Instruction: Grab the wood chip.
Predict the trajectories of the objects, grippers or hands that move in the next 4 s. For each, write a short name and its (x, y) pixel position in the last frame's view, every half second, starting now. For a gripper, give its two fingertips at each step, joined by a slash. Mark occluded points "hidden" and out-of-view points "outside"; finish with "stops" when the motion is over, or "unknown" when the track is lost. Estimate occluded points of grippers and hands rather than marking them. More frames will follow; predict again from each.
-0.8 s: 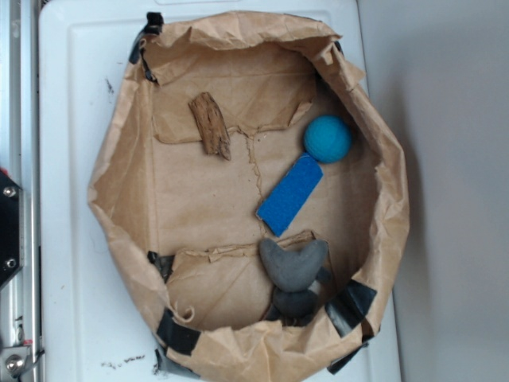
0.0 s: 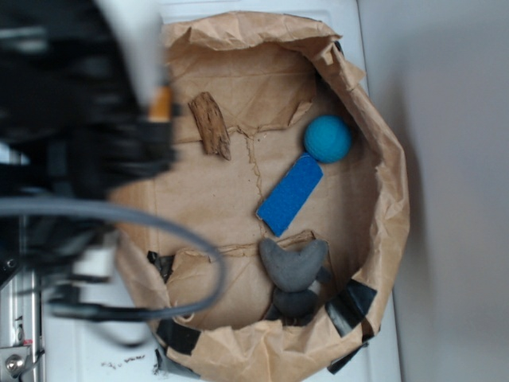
black robot gripper: (107, 243)/(159, 143) (151, 227)/(210, 153) (195, 211)/(260, 164) (226, 193)/(296, 166) (204, 164)/(274, 138) (181, 135)/(253, 111) (184, 135)/(254, 111) (193, 141)/(261, 119) (202, 148)/(268, 127)

